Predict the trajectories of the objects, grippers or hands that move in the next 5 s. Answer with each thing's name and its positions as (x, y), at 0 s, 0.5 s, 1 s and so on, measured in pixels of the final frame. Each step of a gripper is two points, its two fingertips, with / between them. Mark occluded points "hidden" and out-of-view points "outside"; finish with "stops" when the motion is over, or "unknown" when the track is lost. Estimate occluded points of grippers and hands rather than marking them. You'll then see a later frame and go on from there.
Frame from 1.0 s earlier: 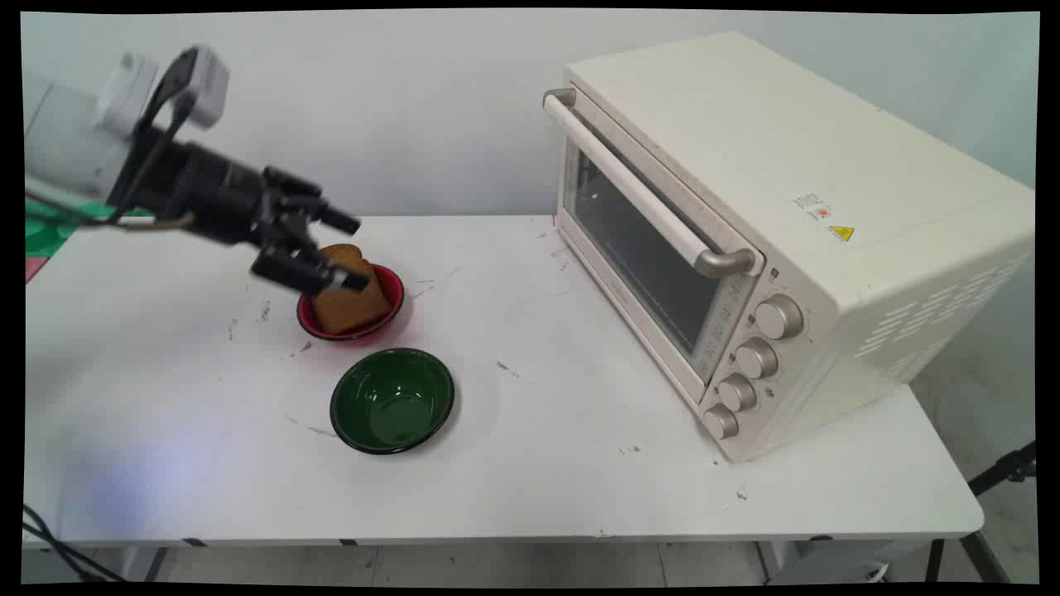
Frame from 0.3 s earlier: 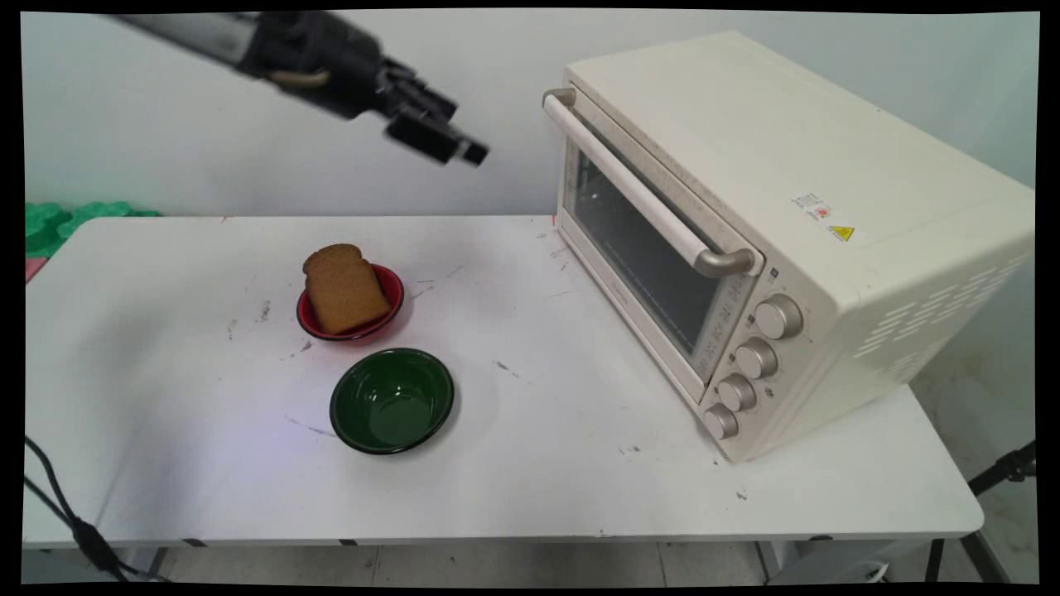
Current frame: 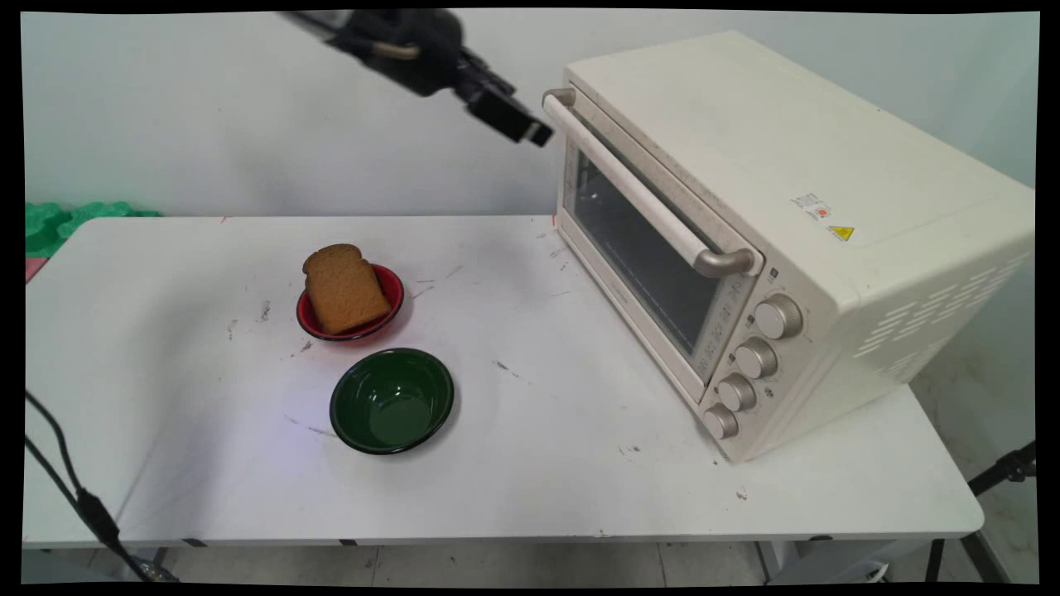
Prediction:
cream toaster oven door with glass window and handle: (643, 232) (643, 232) (643, 232) (637, 235) (631, 238) (622, 243) (606, 252) (589, 264) (572, 276) (558, 293) (549, 308)
black robot gripper: (543, 131)/(545, 139) (605, 136)/(605, 144) (619, 136)/(616, 144) (611, 149)/(607, 157) (603, 163)/(599, 170) (589, 176)/(584, 182) (563, 189)/(558, 195) (538, 214)/(533, 221) (513, 238)/(507, 247) (492, 266)/(486, 274) (480, 289)/(475, 297)

